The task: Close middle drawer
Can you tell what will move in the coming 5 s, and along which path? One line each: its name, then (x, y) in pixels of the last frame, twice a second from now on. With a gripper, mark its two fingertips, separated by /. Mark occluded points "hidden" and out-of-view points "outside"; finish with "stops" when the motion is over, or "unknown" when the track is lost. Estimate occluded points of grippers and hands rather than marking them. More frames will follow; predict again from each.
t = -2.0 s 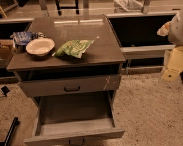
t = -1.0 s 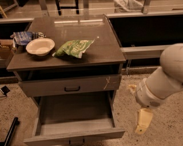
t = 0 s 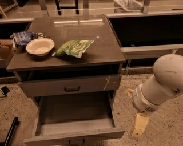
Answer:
robot gripper: (126, 91)/(134, 138) (122, 103)/(128, 144) (116, 114)/(122, 145) (109, 124)/(116, 145) (106, 136)/(109, 145) (105, 140)/(107, 144) (103, 143)/(104, 145) (101, 143)/(102, 145) (99, 143)/(100, 145) (99, 141)/(101, 145) (98, 138)/(102, 145)

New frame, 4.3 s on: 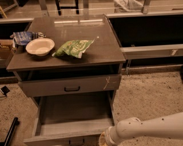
grey wooden drawer with black handle: (75, 120) (75, 120) (75, 115) (75, 109) (75, 109) (75, 109) (75, 109) (75, 109) (75, 108) (75, 106) (75, 104)
robot gripper: (99, 142)/(101, 145) (99, 139)/(102, 145) (99, 132)/(103, 145) (98, 127)/(101, 145) (95, 131)/(97, 145) (92, 133)/(92, 137) (90, 131)/(91, 132) (91, 128)/(91, 130) (91, 125)/(91, 127) (89, 123)/(90, 124) (89, 120)/(89, 122)

